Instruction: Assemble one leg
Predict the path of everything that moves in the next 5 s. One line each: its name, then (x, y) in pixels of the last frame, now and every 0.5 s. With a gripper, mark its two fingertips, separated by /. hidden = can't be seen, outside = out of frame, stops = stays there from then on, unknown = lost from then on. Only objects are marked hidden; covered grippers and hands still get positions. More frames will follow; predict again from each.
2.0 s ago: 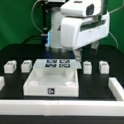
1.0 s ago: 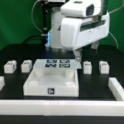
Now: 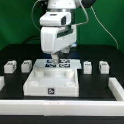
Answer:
white square tabletop: (53, 81) (53, 81) (53, 81) (52, 81) (54, 81) (59, 81) (63, 82) (74, 85) (79, 87) (85, 90) (87, 90)
gripper: (58, 62)/(66, 57) (58, 68)/(60, 64) (59, 74)/(60, 69) (58, 75)/(60, 71) (59, 73)/(59, 73) (59, 73)/(59, 73) (70, 74)/(70, 74) (82, 78)/(82, 77) (83, 79)/(83, 78) (86, 82)/(85, 81) (88, 82)/(88, 81)

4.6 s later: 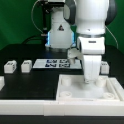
gripper: (87, 81)/(87, 81) (88, 82)/(88, 80) (89, 86)/(87, 77) (88, 81)/(87, 73) (87, 70)/(89, 63) (83, 69)/(94, 64) (91, 65)/(109, 64) (99, 64)/(117, 64) (96, 65)/(113, 65) (97, 63)/(114, 63) (99, 66)/(116, 65)

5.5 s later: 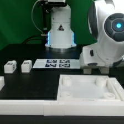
white table leg: (104, 67) (104, 67) (104, 67) (103, 61) (102, 53) (104, 48) (102, 52) (100, 55) (102, 54) (103, 56) (105, 60)
gripper: (97, 69)/(114, 68) (98, 68)/(114, 69) (100, 68)/(111, 69) (100, 69)/(108, 69) (99, 53)/(106, 53) (101, 49)/(110, 49) (99, 52)/(107, 52) (96, 53)/(105, 52) (99, 52)/(108, 51) (99, 55)/(109, 53) (101, 58)/(111, 57)

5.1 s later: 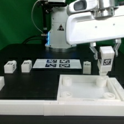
white table leg: (106, 61) (105, 64) (109, 71) (111, 79) (111, 81) (111, 84) stops
gripper: (101, 58)/(112, 57) (100, 62)/(111, 60) (105, 67)/(116, 65) (107, 75)/(118, 73) (106, 79)/(117, 78) (106, 80)/(118, 79) (100, 81)/(123, 78) (99, 79)/(123, 76) (101, 75)/outside (96, 75)/(121, 71) (96, 79)/(121, 75)

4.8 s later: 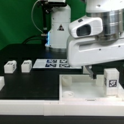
gripper: (97, 78)/(121, 74) (101, 78)/(116, 76) (104, 77)/(115, 77) (107, 76)/(117, 79) (108, 75)/(119, 80) (103, 76)/outside (102, 79)/outside (105, 80)/(122, 77) (108, 79)/(118, 78) (107, 78)/(118, 80) (109, 77)/(116, 81)

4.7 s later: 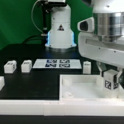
gripper: (107, 78)/(117, 81) (108, 77)/(117, 82) (102, 77)/outside (102, 80)/outside (102, 81)/(123, 77) (108, 80)/(118, 79) (107, 79)/(118, 80) (108, 79)/(117, 82) (105, 77)/(121, 85) (102, 78)/outside (101, 81)/outside

